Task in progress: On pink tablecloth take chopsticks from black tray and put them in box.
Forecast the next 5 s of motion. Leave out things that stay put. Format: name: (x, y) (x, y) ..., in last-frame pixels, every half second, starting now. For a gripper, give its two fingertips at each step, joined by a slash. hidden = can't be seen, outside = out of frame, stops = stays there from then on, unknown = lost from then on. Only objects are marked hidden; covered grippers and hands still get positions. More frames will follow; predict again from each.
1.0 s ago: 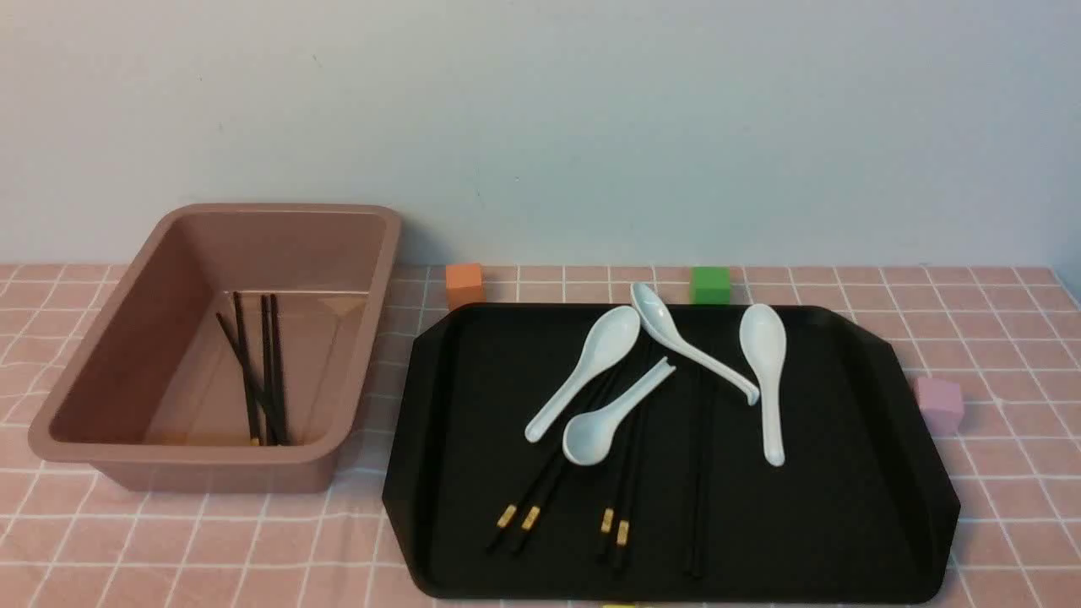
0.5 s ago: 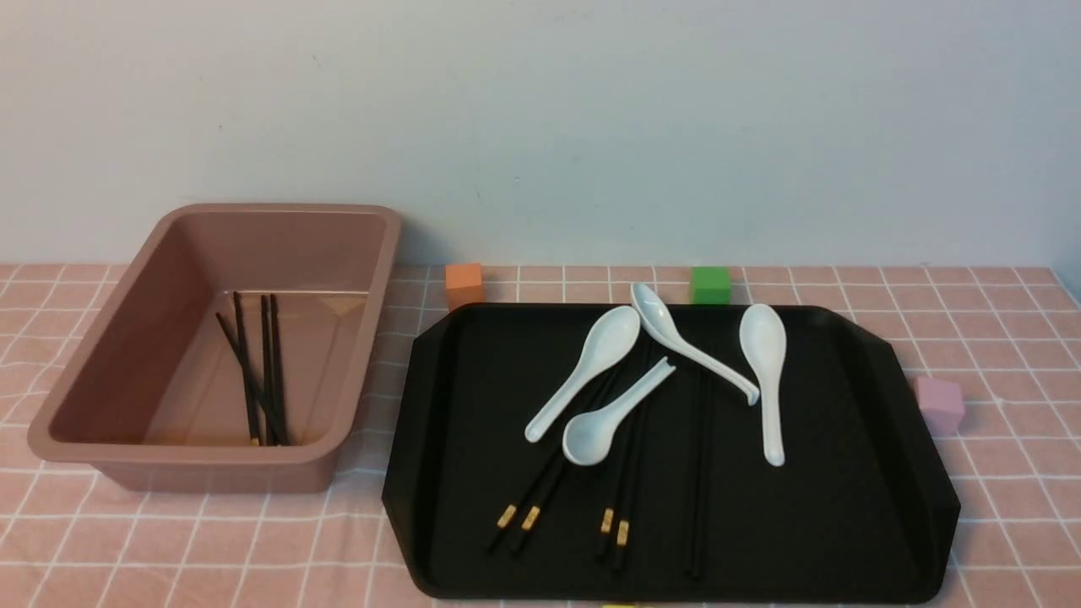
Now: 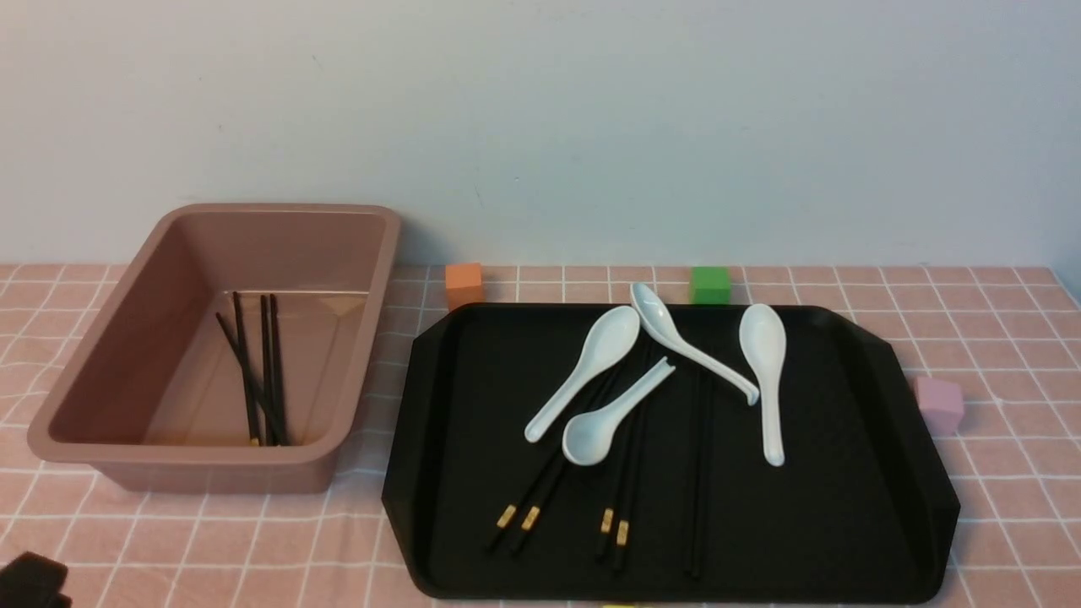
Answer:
black chopstick with gold band: (551, 459) (551, 459) (551, 459) (551, 459) (551, 459) (551, 459) (551, 459) (552, 456) (544, 441) (537, 414) (384, 347)
black chopstick with gold band: (566, 459) (566, 459) (566, 459) (566, 459) (566, 459) (566, 459) (566, 459) (561, 456) (552, 442) (544, 415) (391, 347)
robot's left gripper: (53, 606)/(47, 577) (42, 518)/(44, 512) (294, 480)/(294, 480) (536, 540)/(536, 540) (528, 486)/(571, 511) (522, 471)/(575, 503) (513, 484)/(560, 516) (522, 497)/(545, 509) (508, 497)/(523, 504) (506, 467)/(523, 474) (393, 351)/(414, 355)

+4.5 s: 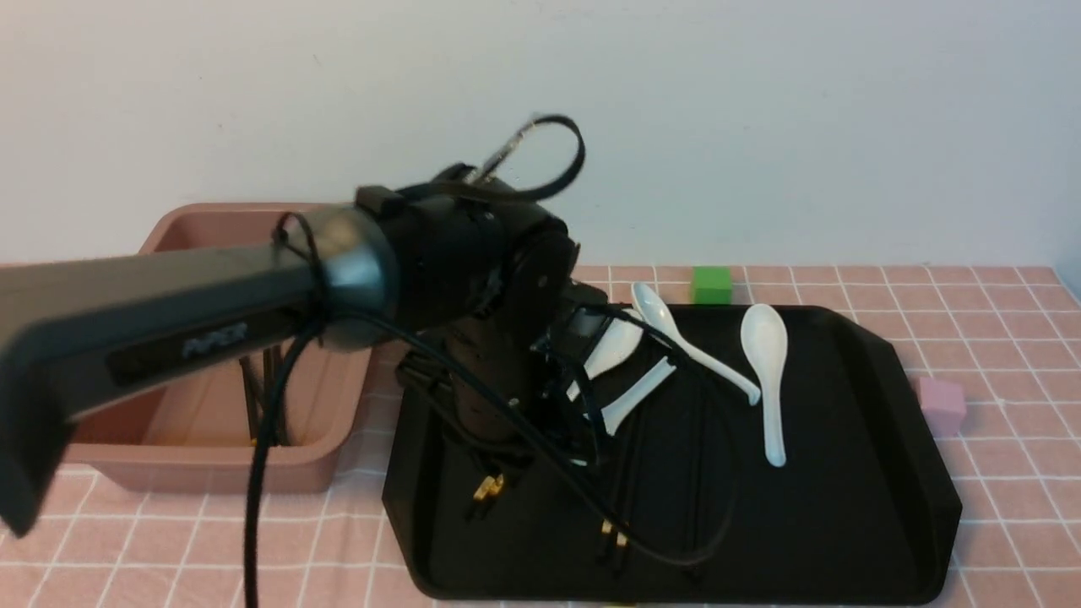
black chopstick with gold band: (537, 414) (384, 347) (231, 280) (224, 335) (220, 368) stops
black chopstick with gold band: (544, 415) (391, 347) (238, 279) (305, 331) (343, 364) stops
robot's left gripper: (506, 467)/(523, 474) (393, 351)/(414, 355) (219, 347)/(239, 345) (182, 329)/(255, 323) (21, 220)/(21, 220) (24, 529)/(24, 529) (33, 546)/(33, 546) outside stops

